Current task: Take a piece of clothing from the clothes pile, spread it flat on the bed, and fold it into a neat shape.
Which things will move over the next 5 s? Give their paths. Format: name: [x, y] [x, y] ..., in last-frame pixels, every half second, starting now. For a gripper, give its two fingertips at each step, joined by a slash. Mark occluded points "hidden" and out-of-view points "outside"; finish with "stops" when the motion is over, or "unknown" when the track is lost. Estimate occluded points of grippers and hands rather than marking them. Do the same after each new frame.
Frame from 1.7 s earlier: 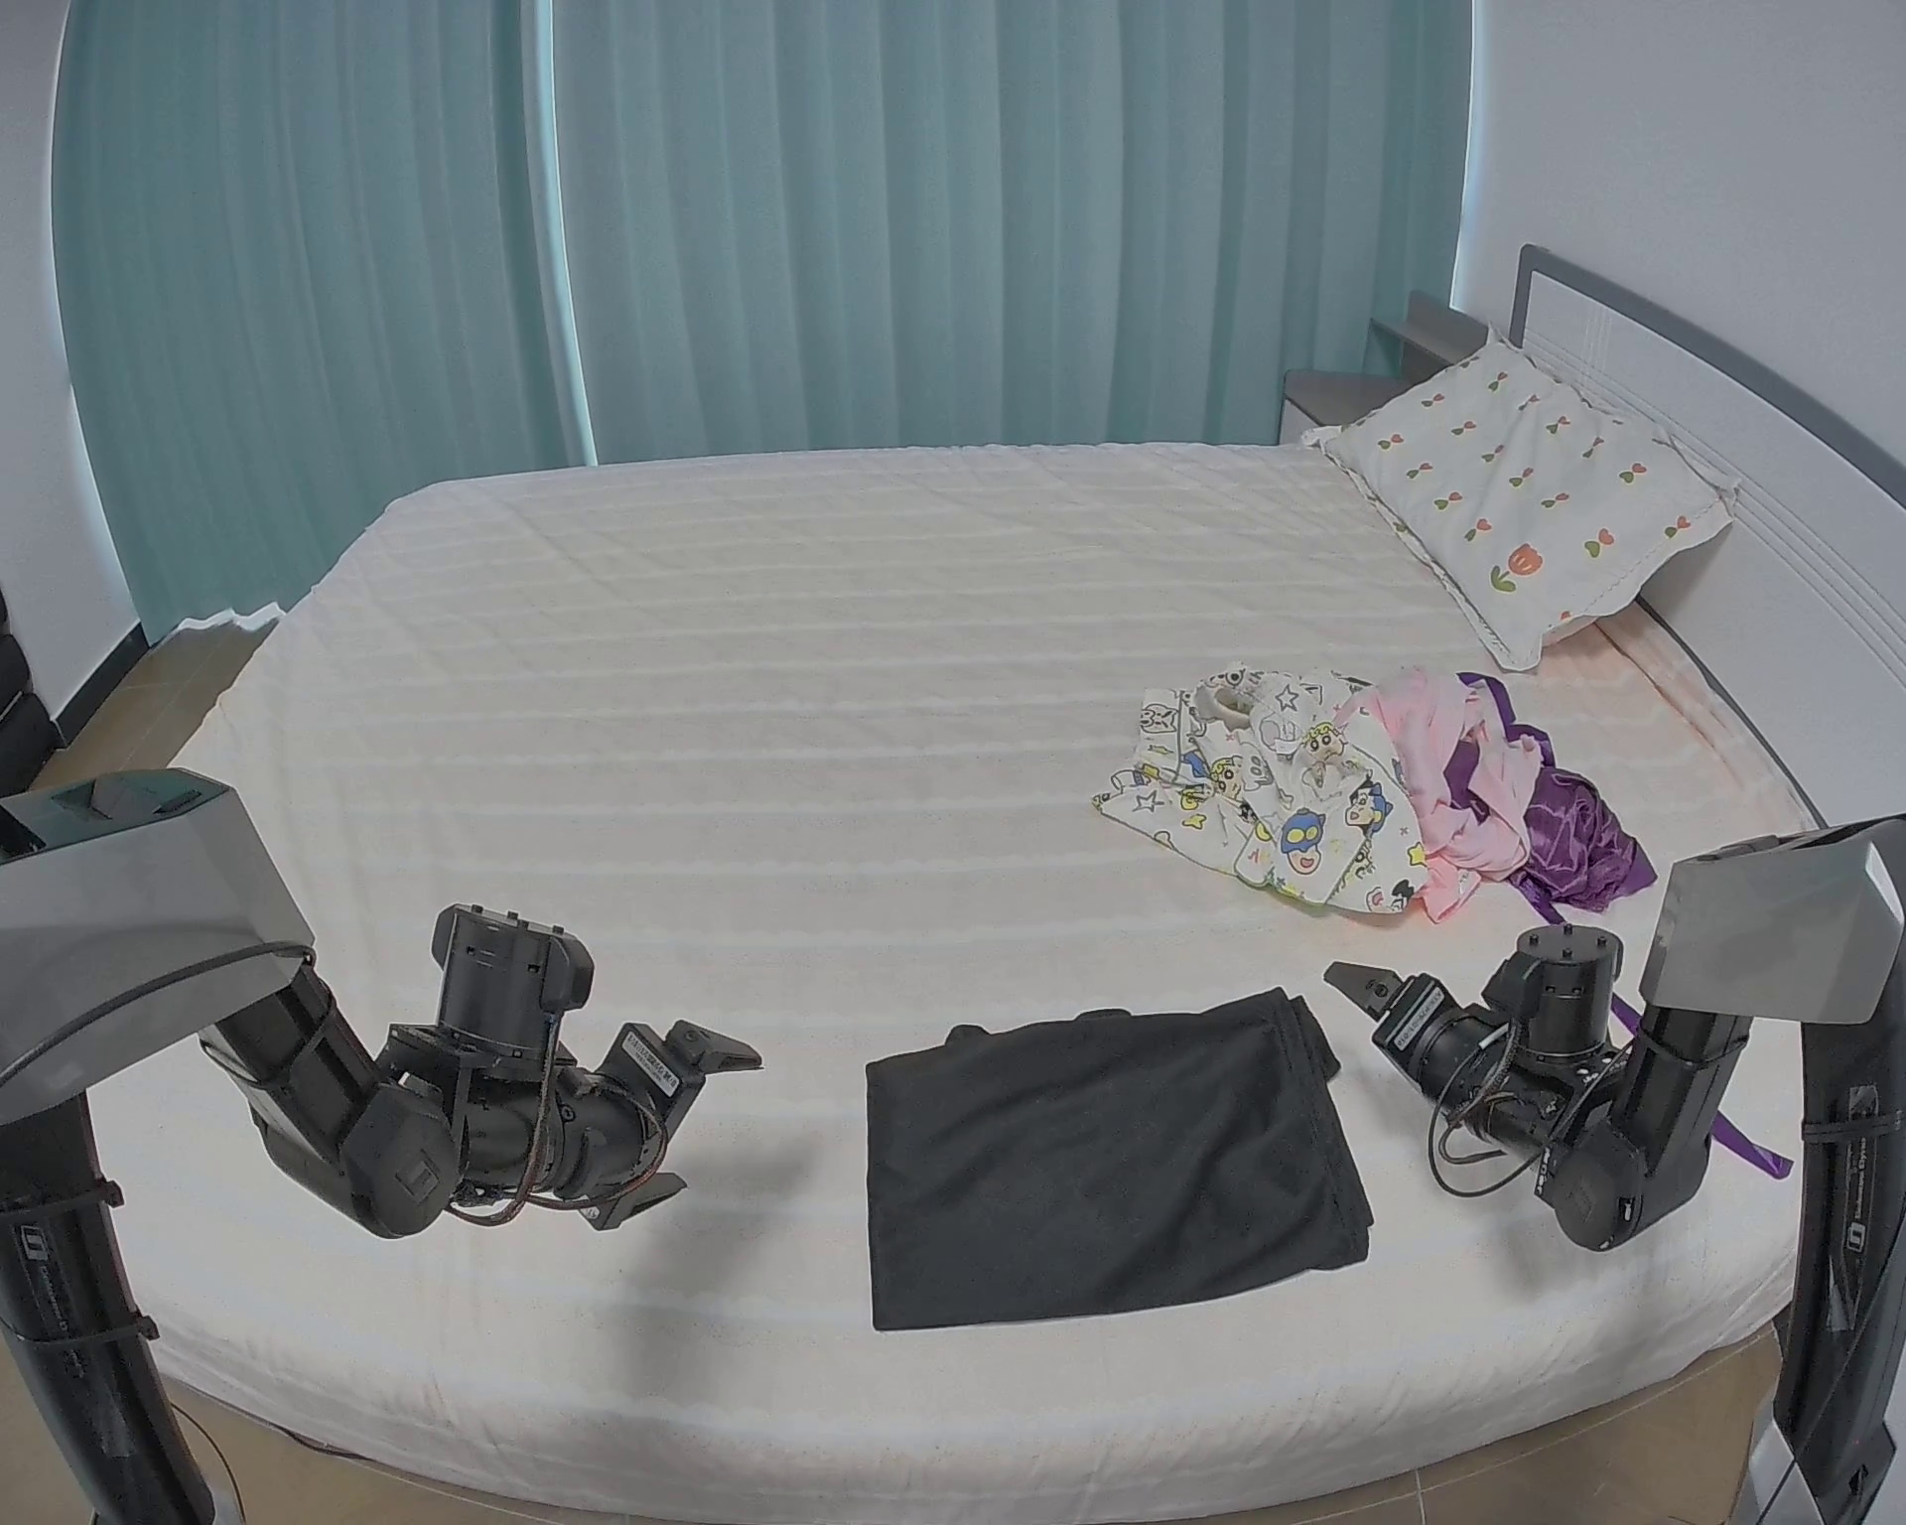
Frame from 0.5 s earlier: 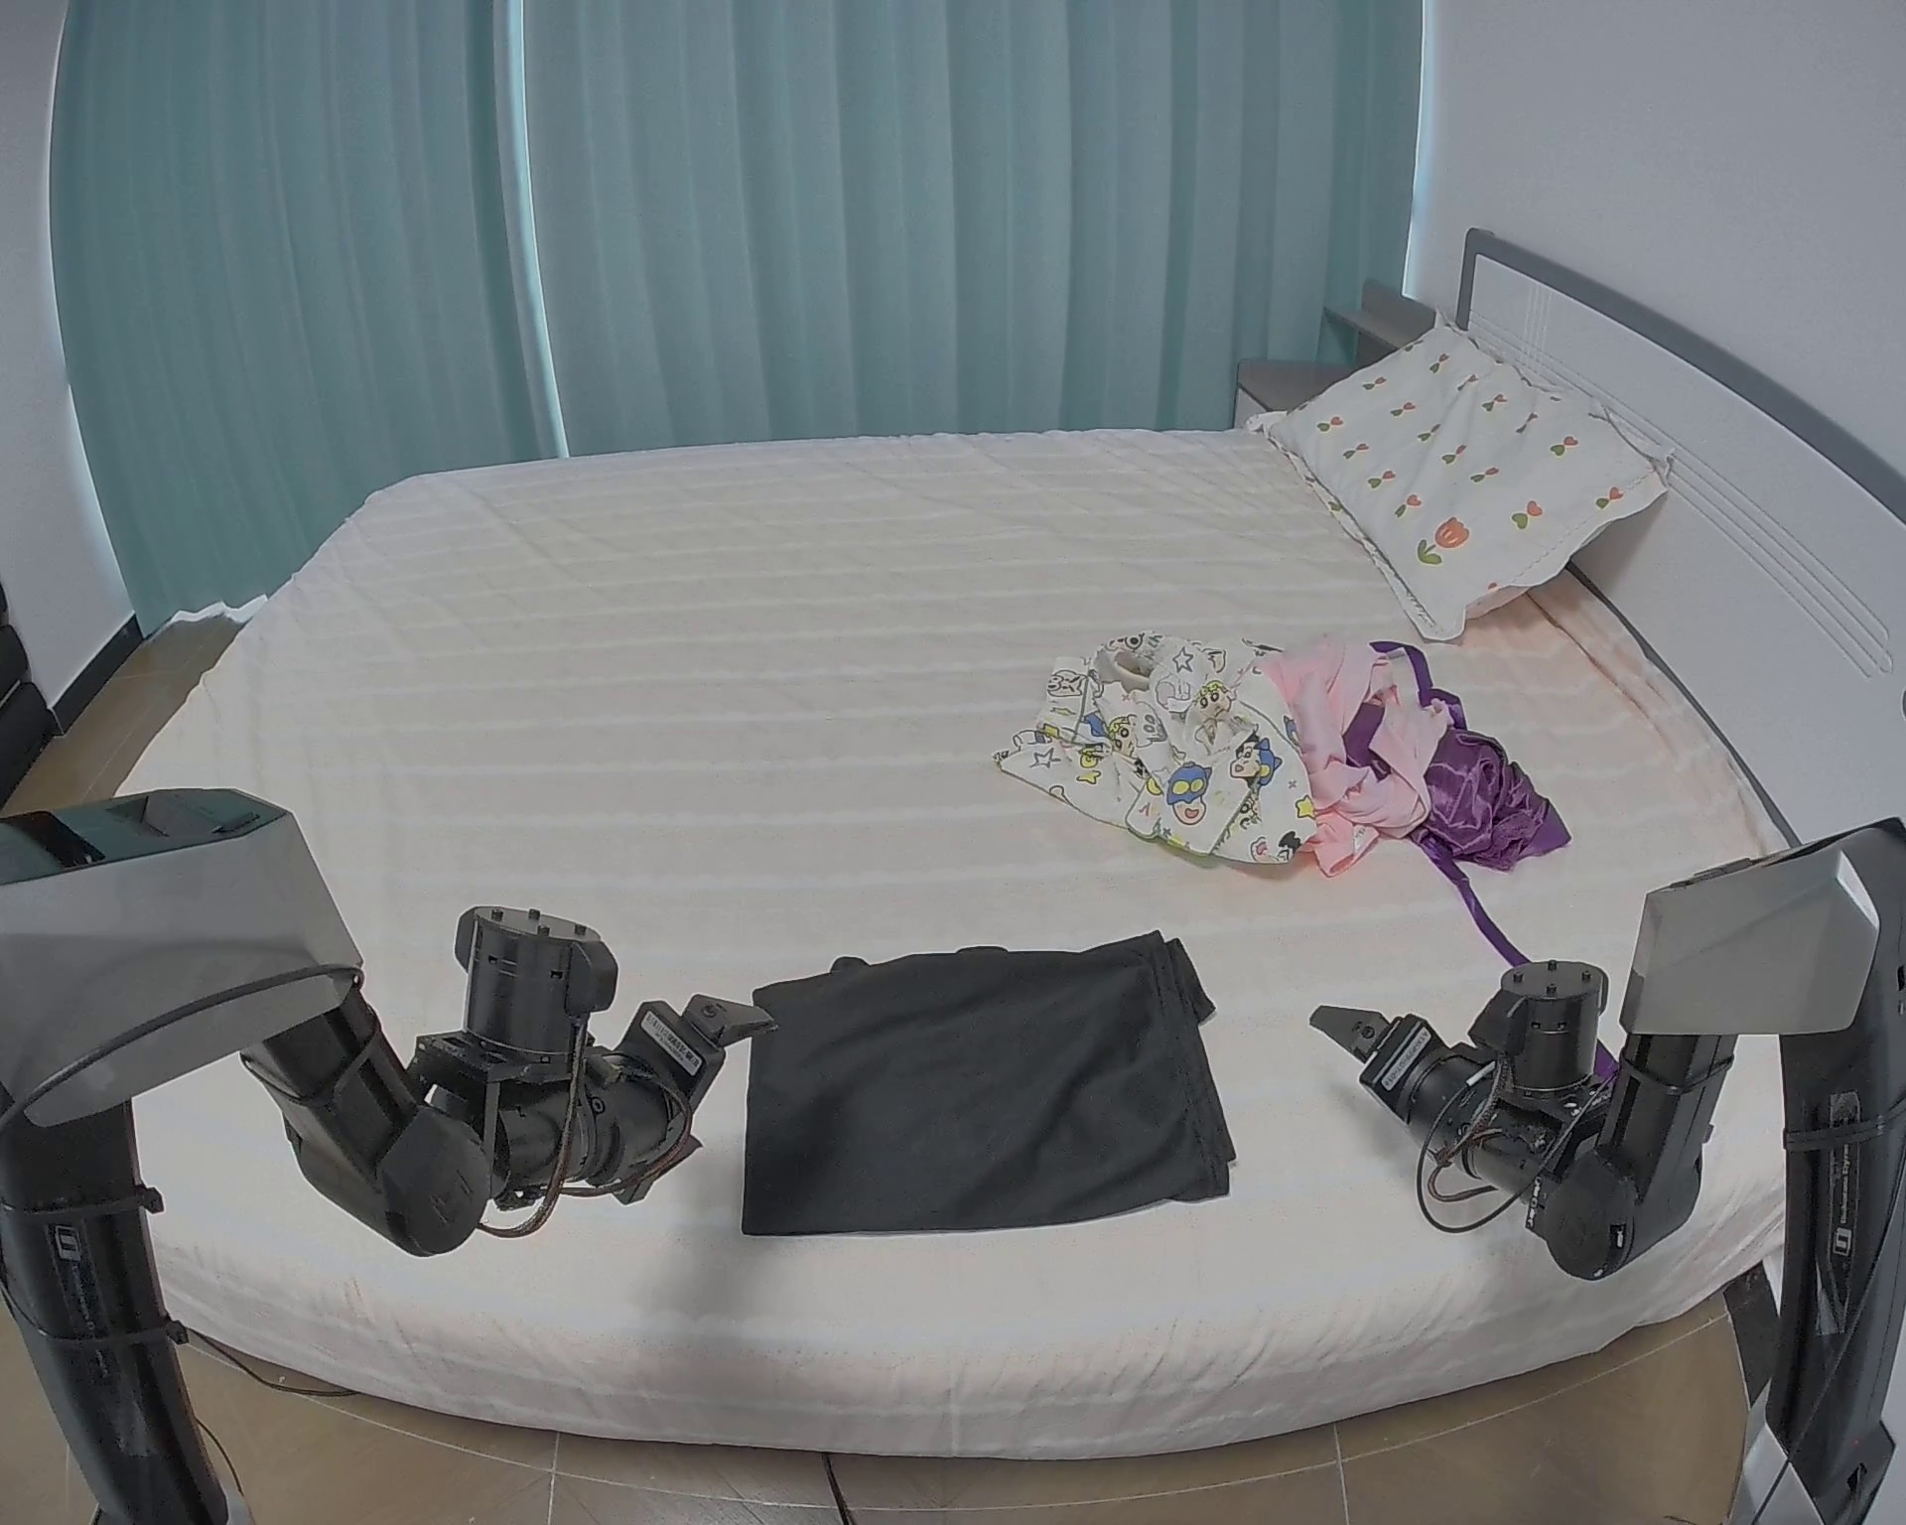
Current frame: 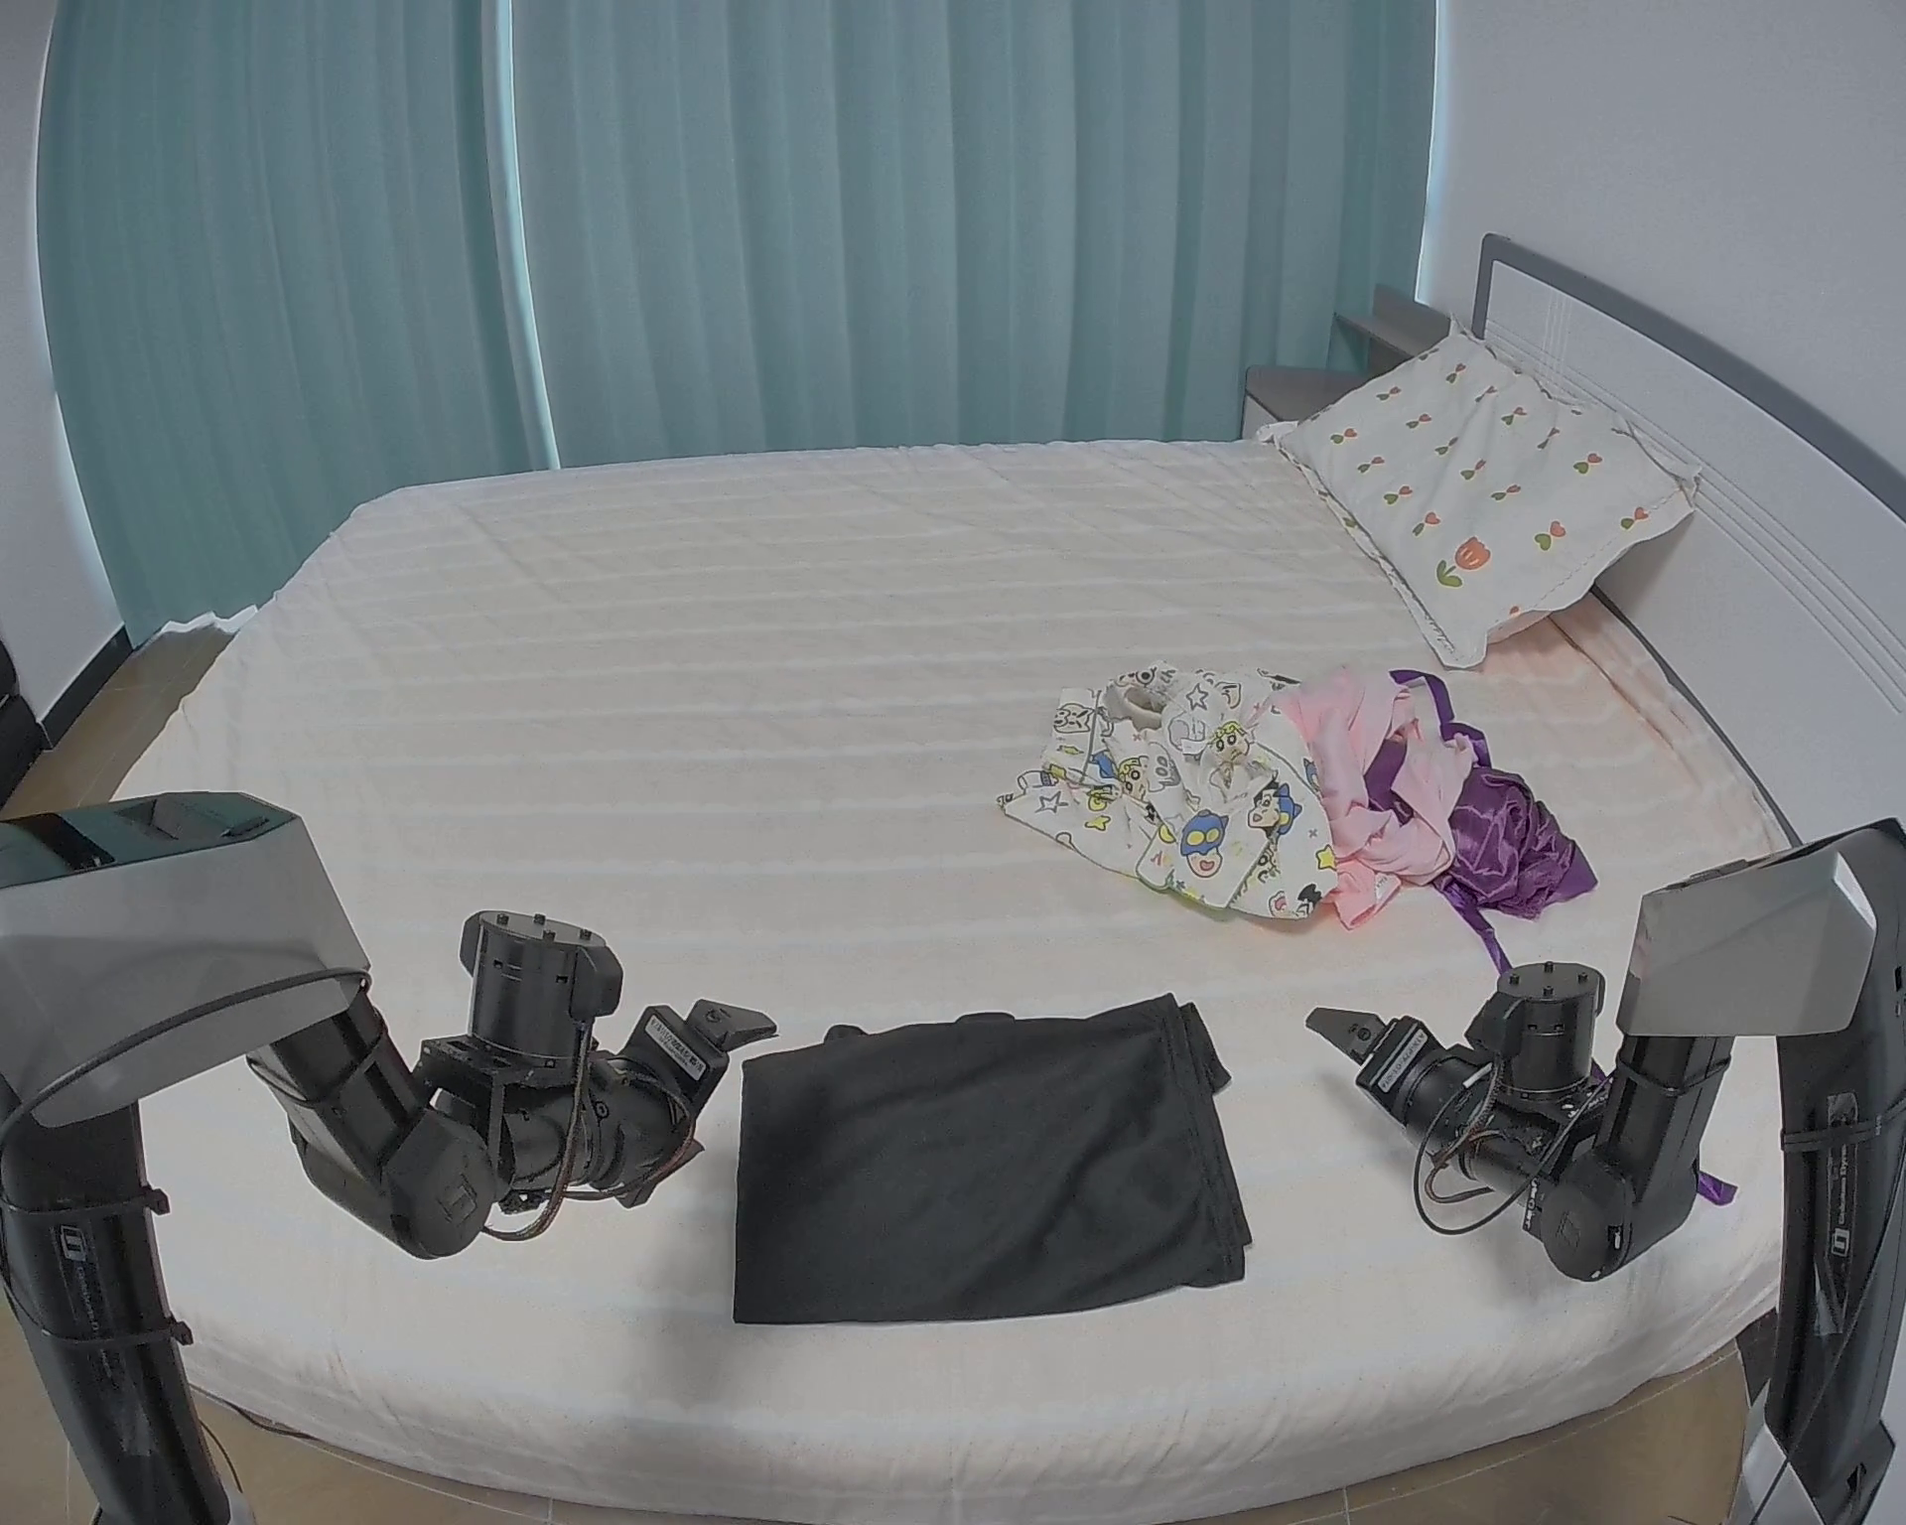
folded black garment: [989, 1165] [989, 1183] [989, 1194] [989, 1194] [986, 1196] [985, 1199] [998, 1199] [1021, 1194] [1038, 1192] stops
robot's left gripper: [697, 1143]/[768, 1029] [678, 1177]/[791, 1121] [703, 1199]/[819, 1153] [691, 1169]/[785, 1095] [685, 1164]/[777, 1088] [685, 1166]/[778, 1090] [689, 1173]/[782, 1097] stops
robot's right gripper: [1318, 1016]/[1386, 1089] [1318, 1018]/[1386, 1091] [1273, 1064]/[1346, 1120] [1126, 1115]/[1220, 1143] [1054, 1165]/[1148, 1174] [1100, 1168]/[1112, 1170] [1126, 1156]/[1137, 1159] [1168, 1159]/[1179, 1162] [1191, 1166]/[1202, 1169] [1178, 1167]/[1223, 1174] [1150, 1099]/[1242, 1135]

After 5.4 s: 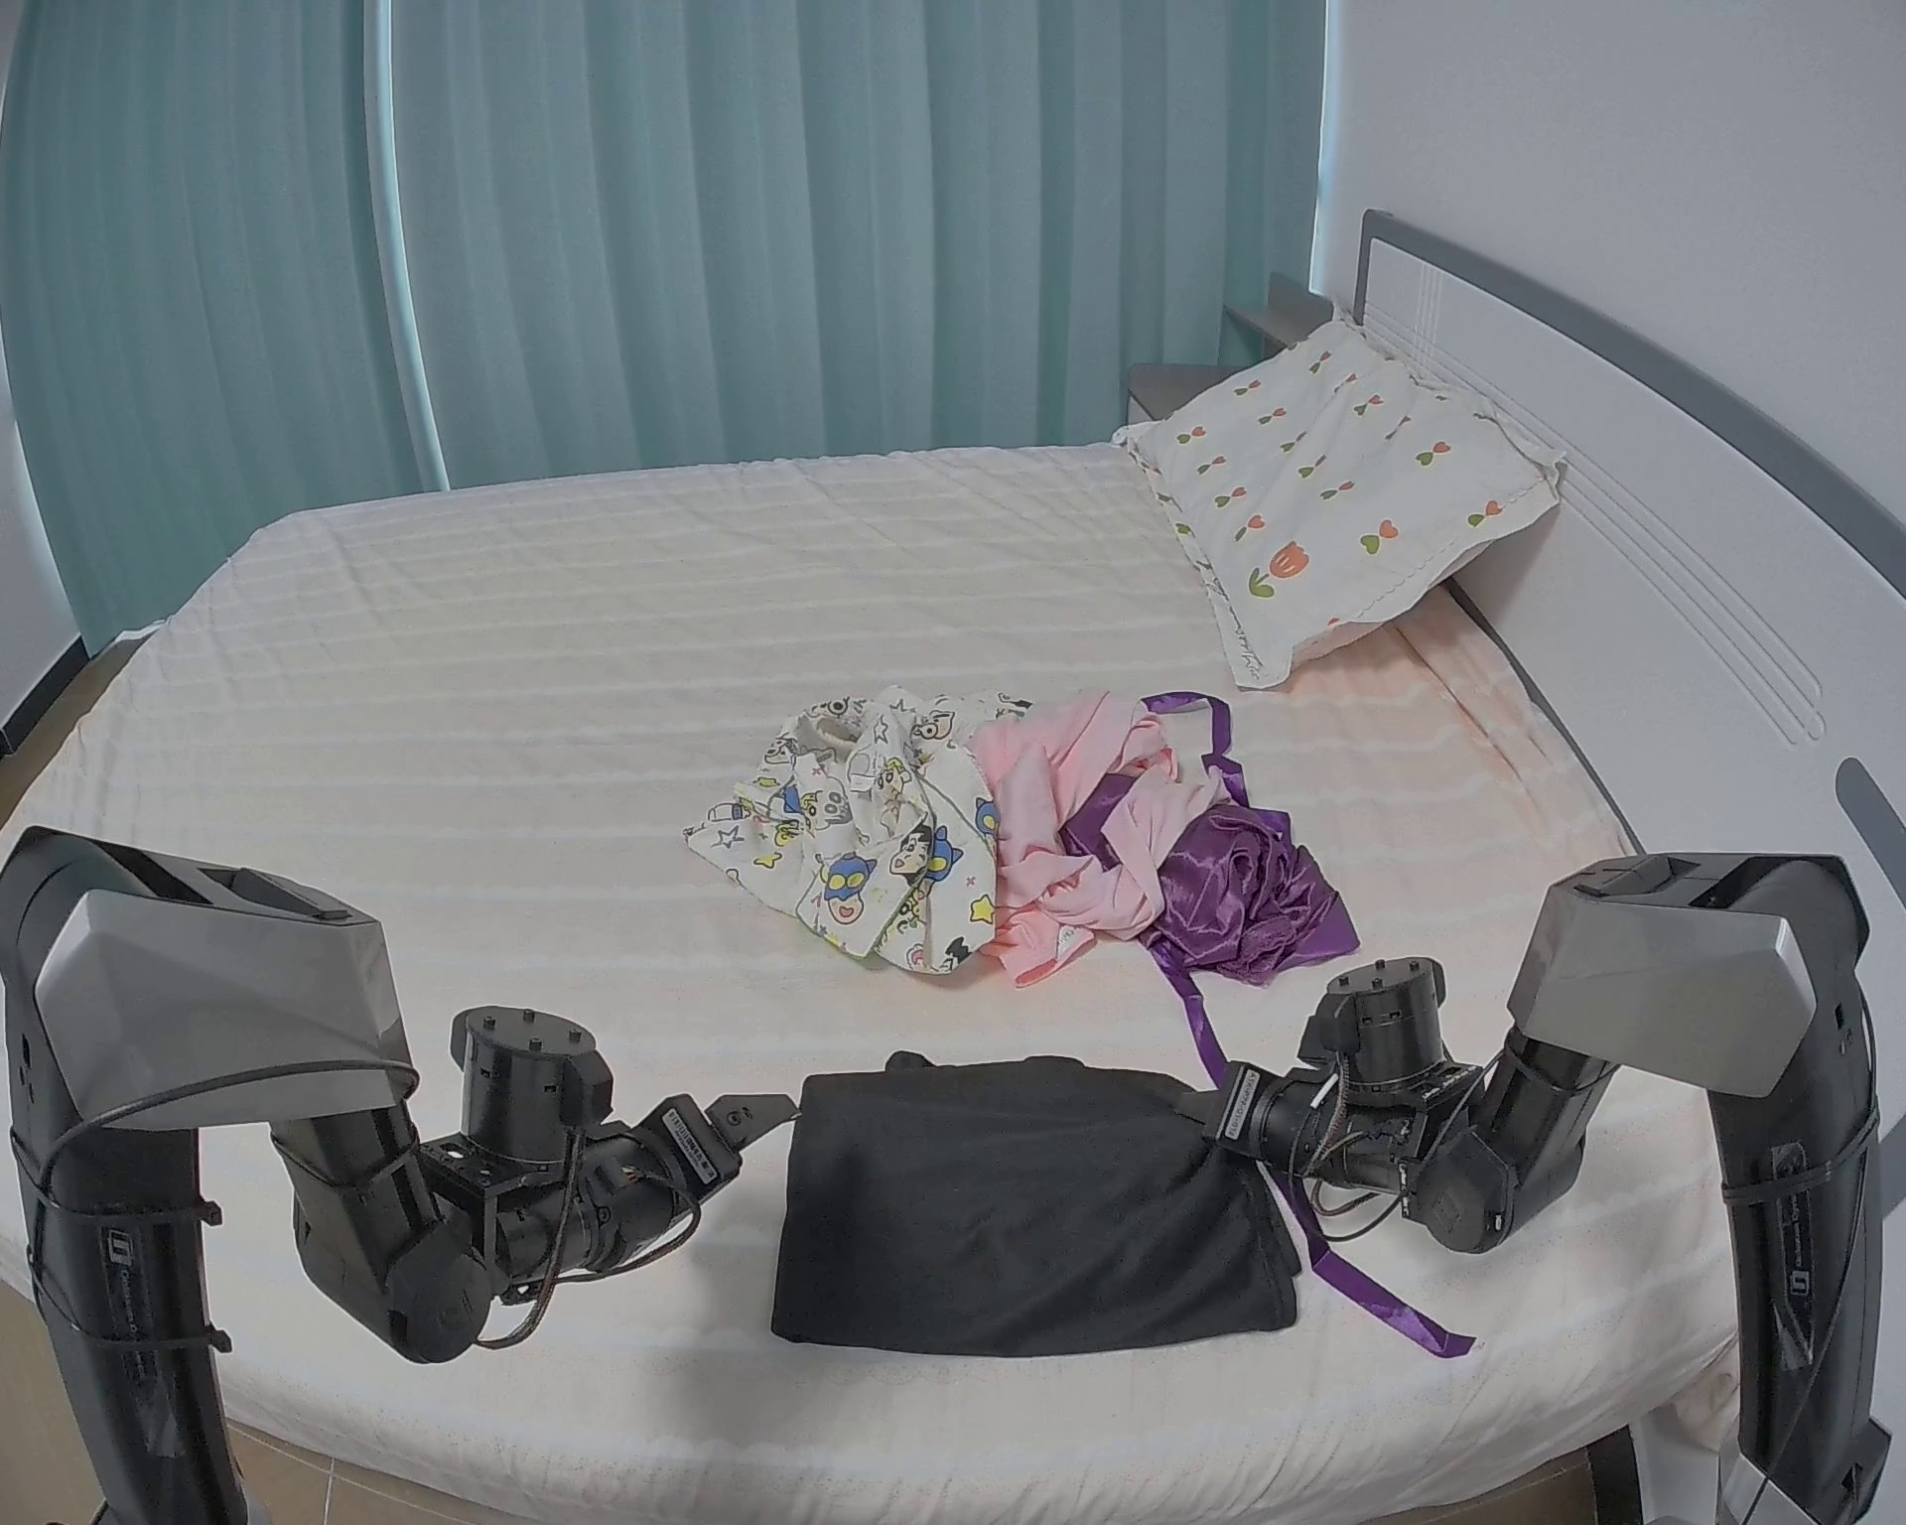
folded black garment: [1030, 1206] [1034, 1182] [1037, 1157] [1040, 1136] [1042, 1125] [1044, 1114] stops
robot's left gripper: [694, 1184]/[788, 1108] [689, 1193]/[784, 1117] [690, 1199]/[786, 1124] [689, 1201]/[784, 1126] [689, 1198]/[783, 1123] [689, 1198]/[783, 1122] [687, 1197]/[782, 1122] [619, 1057]/[718, 971] [375, 931]/[485, 851] [138, 1014]/[237, 971] [36, 1162]/[133, 1164]
robot's right gripper: [1185, 1097]/[1212, 1108] [1201, 1073]/[1238, 1088] [1190, 1085]/[1289, 1124] [1182, 1145]/[1286, 1166] [1238, 1186]/[1246, 1187] [1264, 1212]/[1269, 1212] [1218, 1196]/[1328, 1198] [1367, 985]/[1472, 1017] [1582, 902]/[1673, 934] [1698, 1065]/[1775, 1063] [1754, 1256]/[1830, 1209]

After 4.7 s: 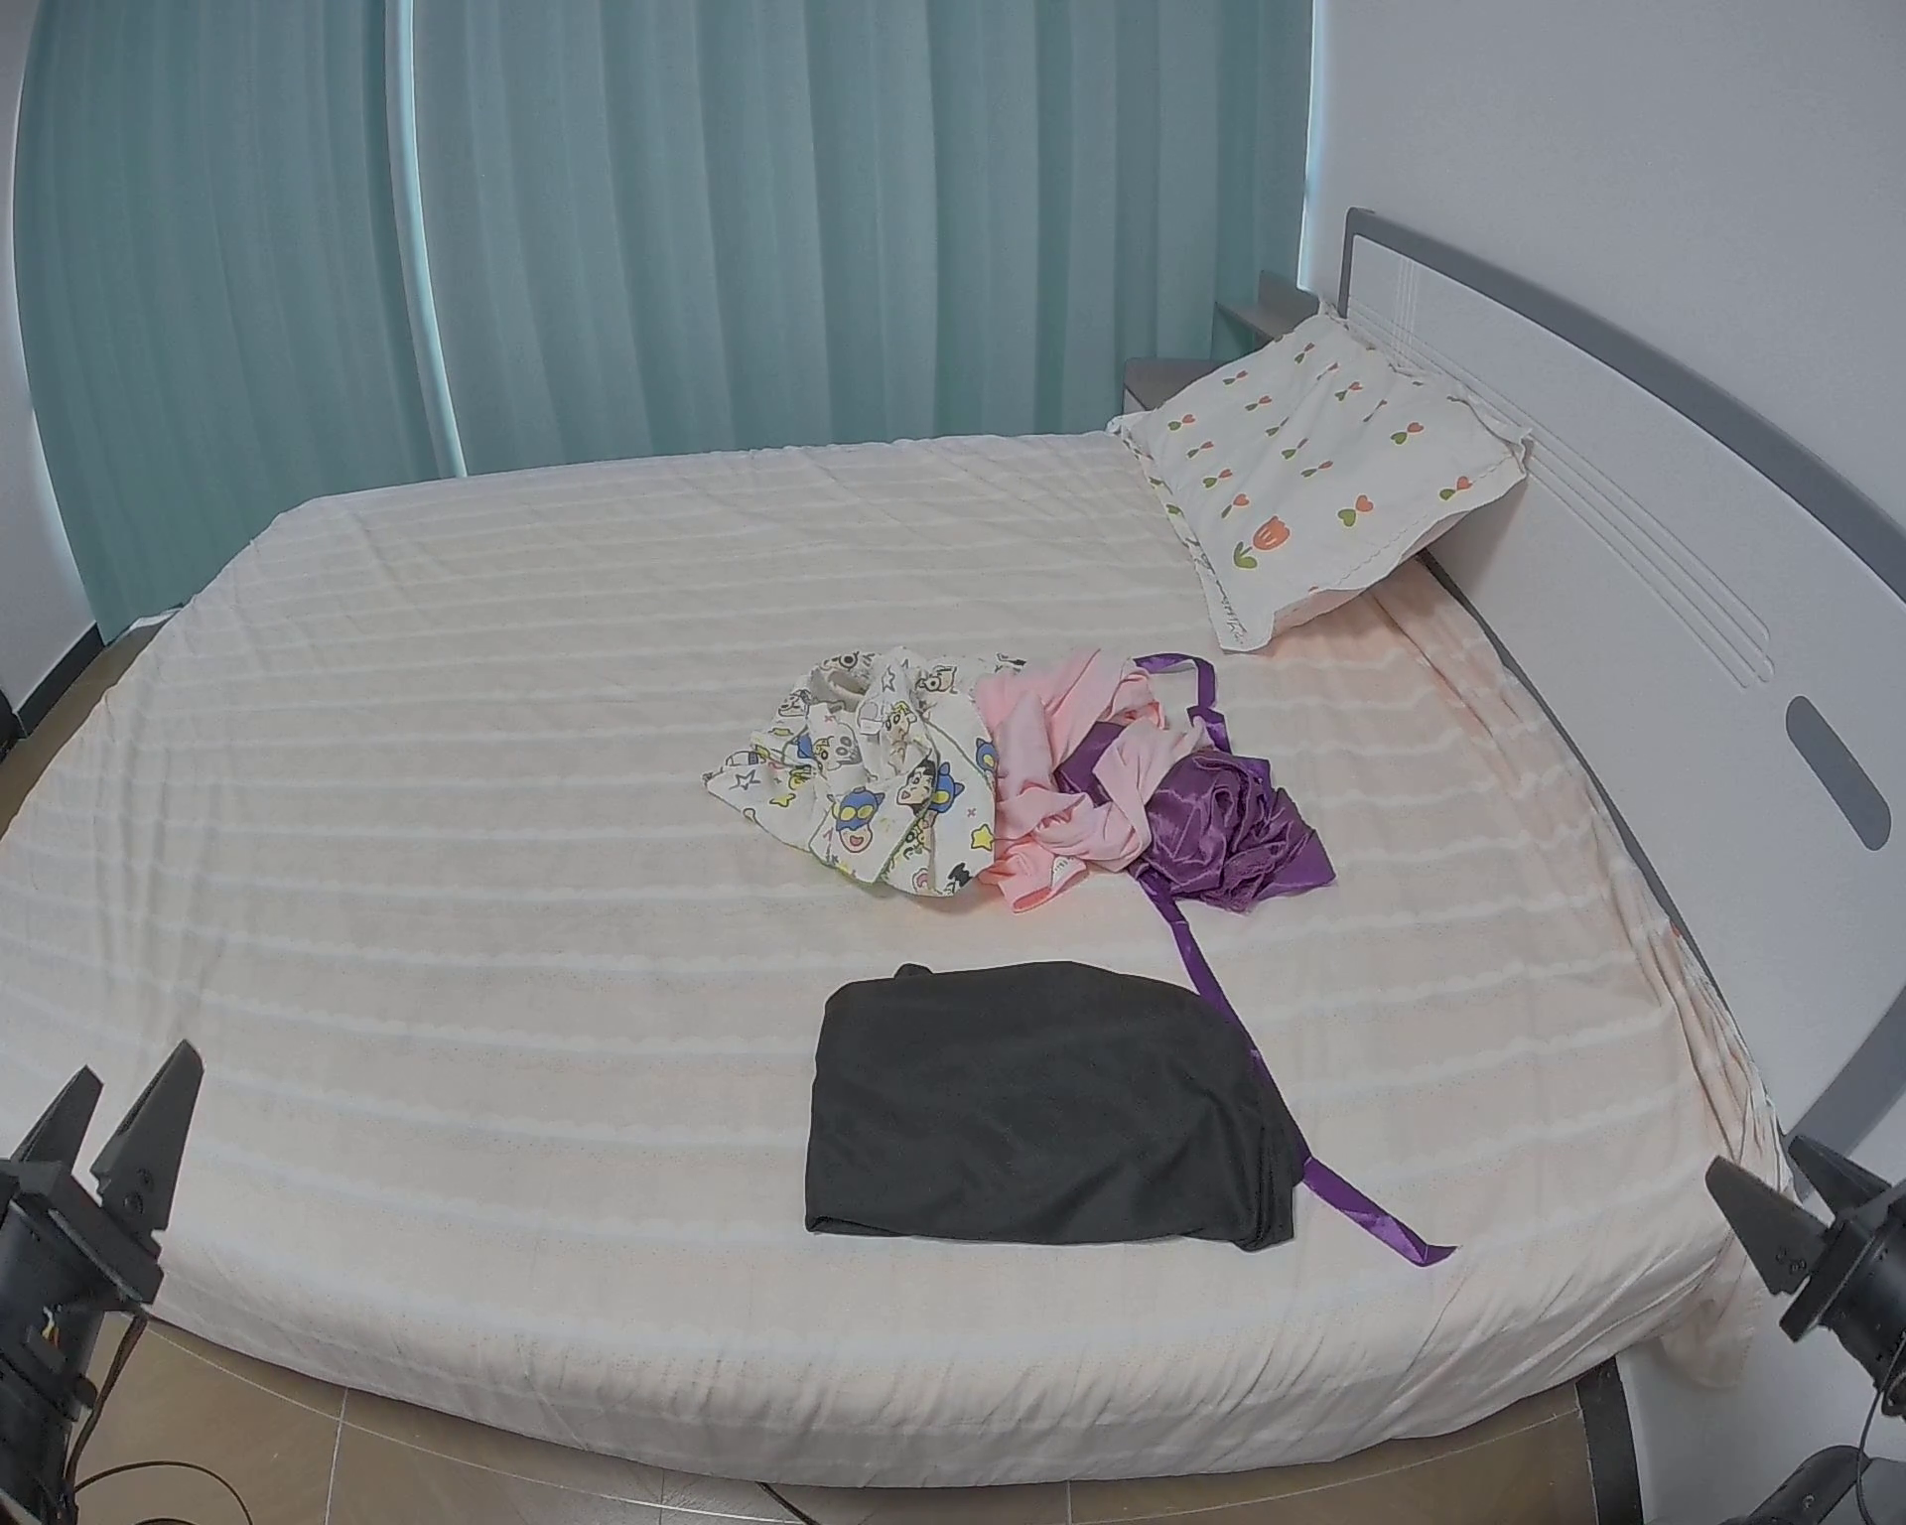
robot's left gripper: [92, 1078]/[190, 1054] [2, 1190]/[97, 1192] outside/[70, 1219] [38, 1241]/[163, 1290] [52, 1240]/[190, 1312] [105, 1271]/[247, 1362] [95, 1272]/[232, 1349] stops
robot's right gripper: [1721, 1156]/[1797, 1138] [1780, 1267]/[1861, 1211] [1807, 1265]/[1899, 1199] [1801, 1278]/[1902, 1191] [1813, 1263]/outside [1793, 1285]/[1892, 1202] stops

